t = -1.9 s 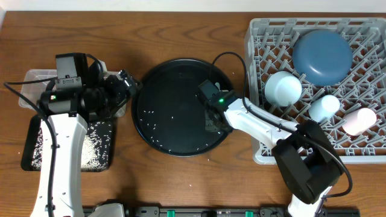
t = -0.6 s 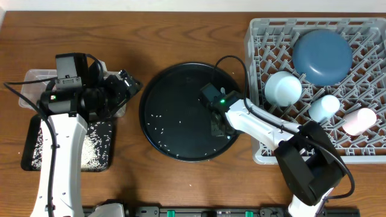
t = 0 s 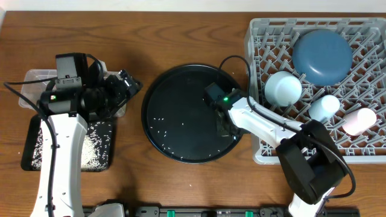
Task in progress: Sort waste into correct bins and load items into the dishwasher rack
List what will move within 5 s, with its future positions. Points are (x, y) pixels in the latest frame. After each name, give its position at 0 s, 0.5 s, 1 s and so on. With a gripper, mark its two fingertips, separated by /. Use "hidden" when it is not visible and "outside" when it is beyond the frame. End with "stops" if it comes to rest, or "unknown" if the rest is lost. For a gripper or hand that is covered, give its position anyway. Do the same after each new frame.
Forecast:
light blue plastic knife: (230, 116) (230, 116) (230, 116) hidden hidden hidden hidden (258, 111) (269, 117) (277, 122) (281, 122)
robot's right gripper: (235, 131)/(235, 131) (237, 131)/(237, 131) (236, 131)/(238, 131) (236, 131)/(237, 131) (236, 130)/(236, 130) (244, 114)/(244, 114) (245, 115)/(245, 115) (244, 112)/(244, 112) (266, 115)/(266, 115) (279, 120)/(279, 120) (281, 115)/(281, 115)

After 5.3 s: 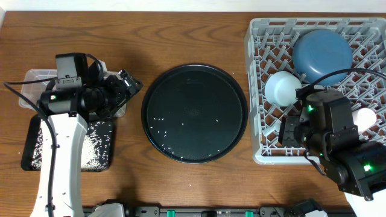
light blue plastic knife: (285, 122) (285, 121) hidden hidden (266, 106) (264, 106) stops
robot's right gripper: (285, 120)/(285, 120) (287, 121)/(287, 121) (278, 114)/(278, 114) (272, 108)/(272, 108) (271, 93)/(271, 93) (263, 83)/(284, 84) (256, 89)/(288, 90) stops

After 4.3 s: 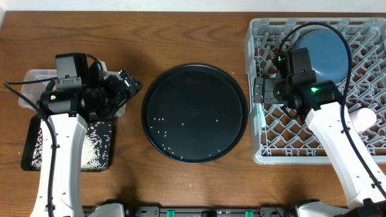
robot's right gripper: (256, 89)/(288, 90) (256, 89)/(288, 90) (257, 89)/(288, 90) (268, 83)/(303, 84) (296, 96)/(337, 97) (330, 156)/(375, 152) (340, 189)/(384, 185) (321, 161)/(362, 159) (305, 121)/(340, 120) (300, 115)/(330, 114) (286, 117)/(318, 116)

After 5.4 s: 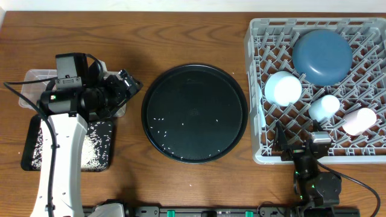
robot's left gripper: (121, 104)/(141, 84) (121, 104)/(141, 84) (121, 104)/(141, 84) (121, 104)/(141, 84) (121, 104)/(141, 84) (121, 104)/(141, 84) (118, 103)/(140, 86) (97, 133)/(127, 127) (103, 143)/(130, 137) (111, 120)/(136, 118) (113, 124)/(140, 122)

